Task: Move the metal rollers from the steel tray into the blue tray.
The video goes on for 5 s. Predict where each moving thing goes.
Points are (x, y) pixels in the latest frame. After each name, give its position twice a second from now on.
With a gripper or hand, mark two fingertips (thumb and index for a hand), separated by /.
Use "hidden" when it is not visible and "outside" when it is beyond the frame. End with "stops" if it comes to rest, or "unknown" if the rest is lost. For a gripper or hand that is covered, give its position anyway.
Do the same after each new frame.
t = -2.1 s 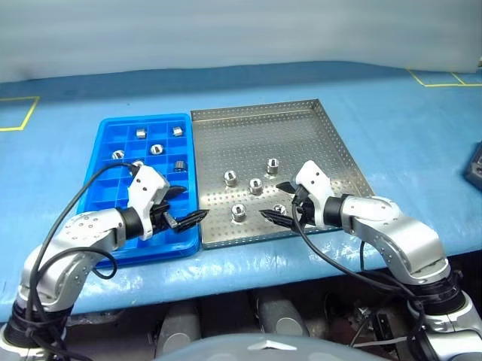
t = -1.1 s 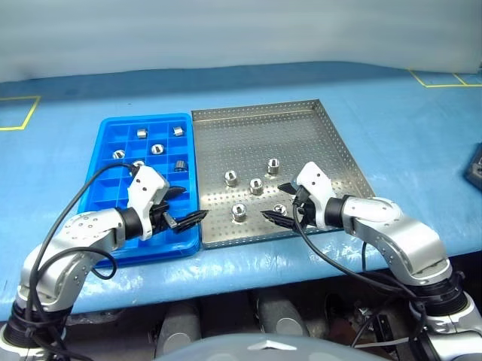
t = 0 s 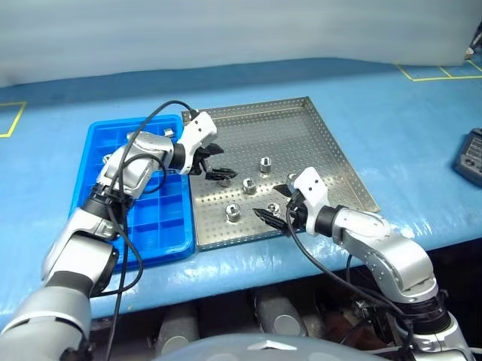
silver metal roller: (224, 179) (218, 179) (215, 163) (182, 146) (117, 166) (111, 182) hidden (92, 204) (86, 208) (87, 208) hidden
silver metal roller: (249, 186) (243, 185) (241, 185) (248, 185) (260, 186) (262, 187) (257, 186) (242, 185) (227, 170) (212, 146) (142, 170)
silver metal roller: (233, 212) (227, 212) (225, 212) (231, 213) (243, 212) (244, 211) (240, 212) (227, 212) (222, 212) (223, 212) (242, 211)
silver metal roller: (265, 165) (258, 164) (256, 164) (264, 165) (278, 166) (280, 167) (274, 166) (257, 163) (251, 163) (252, 163) (277, 166)
dark-sided metal roller: (293, 180) (287, 178) (284, 178) (292, 180) (306, 184) (309, 185) hidden (286, 178) (280, 176) (281, 177) (305, 183)
silver metal roller: (273, 211) (267, 209) (265, 209) (266, 209) hidden hidden (279, 211) (266, 208) (261, 208) (262, 208) hidden
left gripper: (224, 151)/(237, 174) (219, 166)/(227, 183) (214, 156)/(223, 169) (178, 141)/(194, 150) (111, 165)/(128, 166) (115, 172)/(137, 172) (178, 135)/(211, 141) (228, 160)/(250, 174) (222, 164)/(241, 175) (203, 145)/(222, 150) (132, 171)/(154, 173)
right gripper: (273, 187)/(252, 209) (274, 187)/(253, 208) (273, 185)/(251, 206) (264, 183)/(243, 205) (252, 184)/(232, 209) (255, 187)/(235, 211) (271, 189)/(250, 211) (282, 191)/(259, 211) (278, 191)/(255, 211) (269, 189)/(247, 211) (231, 187)/(215, 216)

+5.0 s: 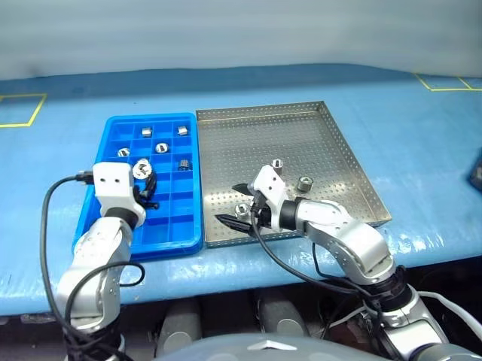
silver metal roller: hidden (124, 186) hidden hidden hidden (82, 205) (82, 205) (102, 192) (138, 174) (136, 174) (111, 187)
silver metal roller: (142, 170) (139, 198) hidden hidden hidden hidden hidden hidden (160, 194) (158, 195) hidden
silver metal roller: (242, 211) hidden hidden hidden (228, 211) (223, 212) (223, 219) (182, 159) (114, 208) (127, 218) hidden
silver metal roller: (277, 166) (285, 168) (277, 167) (267, 165) (259, 164) (253, 163) (252, 163) (269, 165) (300, 173) (298, 173) (276, 167)
dark-sided metal roller: (305, 183) (313, 187) (305, 184) (296, 181) (287, 179) (281, 177) (281, 177) (297, 182) (327, 193) (326, 193) hidden
left gripper: (132, 171)/(154, 173) (129, 199)/(149, 200) (158, 188)/(178, 196) (193, 172)/(213, 190) (222, 165)/(240, 192) (223, 195)/(233, 224) (221, 210)/(228, 226) (172, 157)/(193, 162) (103, 206)/(127, 205) (110, 211)/(138, 205) (156, 168)/(190, 173)
right gripper: (231, 187)/(215, 216) (216, 189)/(203, 222) (236, 186)/(220, 215) (261, 183)/(240, 208) (281, 181)/(256, 202) (283, 182)/(257, 202) (278, 180)/(252, 202) (234, 180)/(217, 210) (188, 199)/(179, 239) (197, 196)/(186, 233) (259, 177)/(237, 201)

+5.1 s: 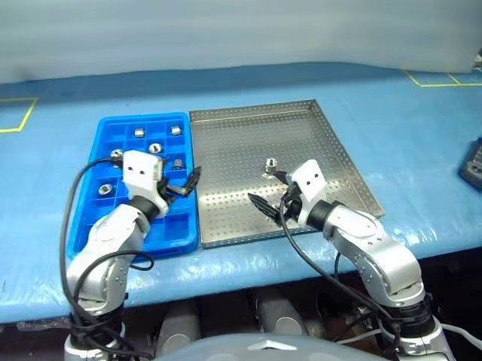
silver metal roller: (105, 190) (93, 198) (93, 197) (95, 195) (111, 187) (136, 174) (140, 172) (143, 171) (127, 178) (105, 189) (104, 190)
silver metal roller: hidden (120, 215) (121, 215) (124, 213) (137, 206) (158, 195) (162, 193) (164, 193) (151, 199) (131, 208) (130, 208)
silver metal roller: hidden (88, 246) (87, 246) (90, 244) hidden hidden hidden (132, 214) (118, 225) (99, 239) (99, 239)
silver metal roller: (271, 165) hidden hidden hidden hidden (197, 159) (193, 167) (188, 172) (173, 178) (155, 185) (154, 186)
dark-sided metal roller: hidden (288, 179) (290, 179) (292, 179) (306, 185) (327, 193) (332, 195) (336, 197) (335, 197) hidden (295, 165)
left gripper: (166, 159)/(200, 166) (209, 178)/(238, 196) (223, 193)/(251, 214) (225, 195)/(253, 216) (201, 194)/(232, 211) (160, 194)/(197, 203) (163, 194)/(200, 202) (170, 190)/(207, 200) (194, 187)/(227, 200) (212, 183)/(243, 201) (212, 185)/(243, 202)
right gripper: (272, 173)/(248, 194) (268, 162)/(244, 174) (265, 160)/(244, 169) (266, 160)/(249, 167) (241, 156)/(229, 164) (200, 151)/(191, 162) (196, 148)/(184, 160) (192, 139)/(179, 151) (241, 137)/(221, 146) (299, 156)/(273, 160) (304, 173)/(278, 177)
gloved human hand: outside outside outside outside outside outside outside outside outside (402, 249)/(388, 237) (295, 167)/(287, 158)

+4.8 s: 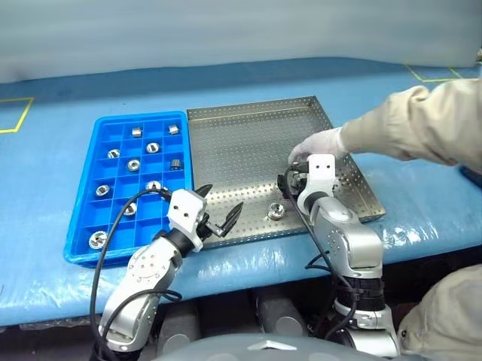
silver metal roller: (102, 190) (105, 189) (107, 187) (114, 184) (120, 180) (122, 180) (141, 171) (149, 168) (141, 171) (127, 178) (115, 184)
silver metal roller: (129, 209) (131, 207) (134, 206) (139, 204) (145, 201) (146, 200) (162, 193) (169, 191) (163, 193) (151, 199) (140, 203)
silver metal roller: (98, 240) (100, 238) (102, 237) (107, 232) (113, 228) (114, 226) (131, 216) (137, 212) (130, 216) (118, 224) (108, 232)
silver metal roller: (154, 187) (155, 186) (158, 185) (163, 183) (169, 181) (170, 180) hidden (195, 174) (187, 176) (175, 179) (164, 183)
dark-sided metal roller: (300, 181) (282, 154) (252, 174) (257, 174) (261, 174) (254, 171) (199, 172) (207, 185) (206, 193) (196, 196) (186, 198)
silver metal roller: (276, 211) (278, 212) (279, 212) hidden hidden hidden hidden hidden hidden (293, 217) (284, 214)
left gripper: (212, 184)/(243, 202) (211, 185)/(241, 203) (209, 188)/(240, 204) (204, 190)/(236, 205) (200, 191)/(233, 205) (193, 194)/(226, 207) (160, 205)/(197, 213) (159, 206)/(197, 213) (175, 200)/(211, 210) (197, 193)/(230, 208) (207, 194)/(238, 212)
right gripper: (305, 172)/(279, 177) (302, 173)/(277, 178) (296, 173)/(272, 178) (278, 168)/(255, 174) (264, 168)/(244, 175) (259, 165)/(246, 174) (203, 166)/(191, 178) (209, 178)/(197, 190) (237, 173)/(222, 186) (273, 154)/(253, 172) (285, 191)/(263, 203)
gloved human hand: (304, 173)/(291, 165) (280, 164)/(274, 152) (254, 172)/(242, 157) outside outside outside outside outside outside outside outside

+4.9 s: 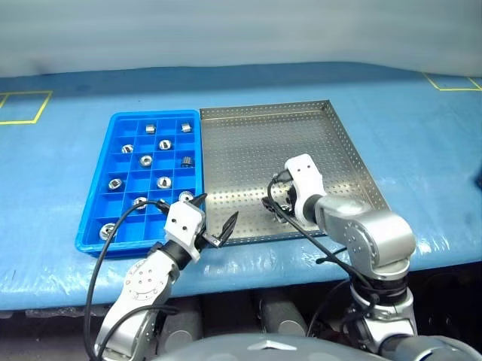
silver metal roller: (115, 183) (113, 185) (118, 182) (134, 175) (151, 168) stops
silver metal roller: (140, 203) (139, 204) (143, 202) (156, 195) (171, 190) stops
silver metal roller: (108, 232) (107, 233) (111, 229) (124, 220) (139, 211) stops
silver metal roller: (164, 183) (162, 183) (167, 182) (180, 178) (194, 174) (196, 174) (197, 174) (197, 174) (195, 173) (330, 220) hidden
dark-sided metal roller: (186, 198) (185, 198) (189, 197) (201, 195) hidden hidden hidden hidden hidden hidden hidden
silver metal roller: (284, 214) (282, 213) (267, 195) (209, 171) (183, 196) (184, 214) (187, 219) stops
left gripper: (207, 193)/(238, 211) (207, 197)/(239, 214) (196, 198)/(229, 213) (159, 202)/(197, 210) (134, 220)/(177, 222) (140, 220)/(183, 224) (145, 217)/(187, 222) (146, 215)/(188, 221) stops
right gripper: (285, 188)/(262, 200) (287, 202)/(269, 213) (271, 187)/(257, 198) (213, 164)/(199, 177) (185, 189)/(171, 204) (189, 203)/(170, 224) (190, 206)/(170, 228) stops
gloved human hand: outside outside outside outside outside outside (255, 156)/(250, 151) (223, 185)/(215, 175) (201, 176)/(197, 166) (331, 233)/(320, 208) (454, 323)/(442, 298)

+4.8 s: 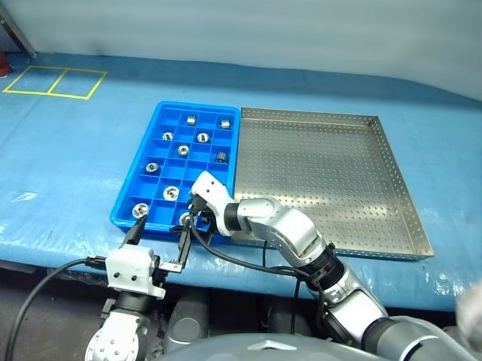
silver metal roller: (152, 167) (152, 167) (152, 167) (151, 167) (147, 169) (142, 171) (133, 175) (130, 177) (127, 179) (139, 174) (149, 169)
silver metal roller: (171, 193) (171, 193) (171, 193) (170, 194) (166, 195) (162, 197) (155, 200) (152, 201) (149, 202) (159, 198) (169, 194)
silver metal roller: (140, 211) (140, 211) (140, 211) (139, 211) (135, 213) (131, 216) (124, 220) (121, 222) (119, 224) (129, 218) (138, 213)
silver metal roller: hidden hidden hidden (272, 193) (267, 193) (263, 192) hidden hidden (255, 190) (219, 180) (192, 172)
dark-sided metal roller: hidden hidden hidden (340, 206) hidden hidden hidden hidden (314, 199) (324, 204) (334, 209)
silver metal roller: (188, 219) (188, 219) (188, 219) (187, 219) (184, 221) (180, 222) (175, 225) hidden hidden hidden (185, 221)
left gripper: (147, 214)/(188, 220) (147, 213)/(189, 219) (147, 213)/(189, 218) (148, 211)/(190, 218) (156, 205)/(197, 215) (163, 198)/(203, 212) (172, 193)/(210, 208) (177, 194)/(214, 209) (181, 194)/(218, 209) (163, 204)/(202, 214) (148, 212)/(190, 218)
right gripper: (190, 206)/(169, 228) (190, 207)/(170, 228) (190, 207)/(171, 229) (194, 204)/(174, 225) (210, 185)/(189, 204) (226, 167)/(205, 183) (244, 162)/(222, 175) (251, 172)/(231, 183) (258, 183)/(244, 192) (222, 173)/(208, 182) (193, 164)/(178, 174)
gloved human hand: (473, 342)/(459, 316) (426, 295)/(416, 272) (379, 248)/(372, 227) (331, 218)/(327, 202) outside outside outside outside outside outside outside

